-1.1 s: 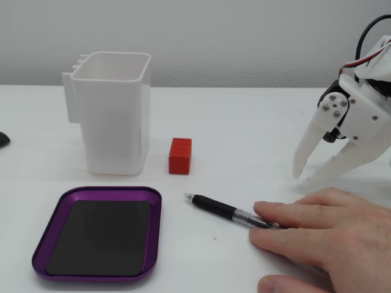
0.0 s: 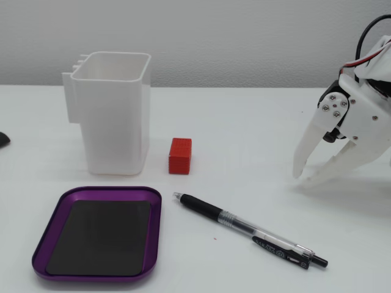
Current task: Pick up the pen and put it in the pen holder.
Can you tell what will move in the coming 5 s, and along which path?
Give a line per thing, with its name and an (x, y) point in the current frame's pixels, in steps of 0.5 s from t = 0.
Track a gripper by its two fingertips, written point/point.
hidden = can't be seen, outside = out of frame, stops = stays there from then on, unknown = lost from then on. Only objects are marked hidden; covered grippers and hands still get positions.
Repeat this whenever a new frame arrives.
black and clear pen: (250, 230) (250, 230) (250, 230) (250, 230) (250, 230) (252, 229) (257, 228) (264, 227) (207, 97) (127, 4) (94, 22)
white robot gripper: (296, 178)/(303, 186) (268, 116)/(272, 126) (249, 154)/(279, 154) (241, 215)/(288, 204) (227, 229)/(272, 213) (234, 234)/(266, 221) (248, 233)/(267, 224) (257, 232)/(270, 224) (207, 106)/(220, 105) outside outside

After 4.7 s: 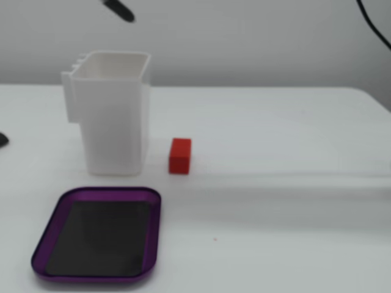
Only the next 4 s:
black and clear pen: (101, 0) (89, 37) (82, 71) (94, 95) (101, 110) stops
white robot gripper: outside outside (79, 46)/(82, 57) outside outside (275, 74)/(301, 87) (272, 167)/(293, 182) (290, 181)/(299, 187) (290, 181)/(298, 188)

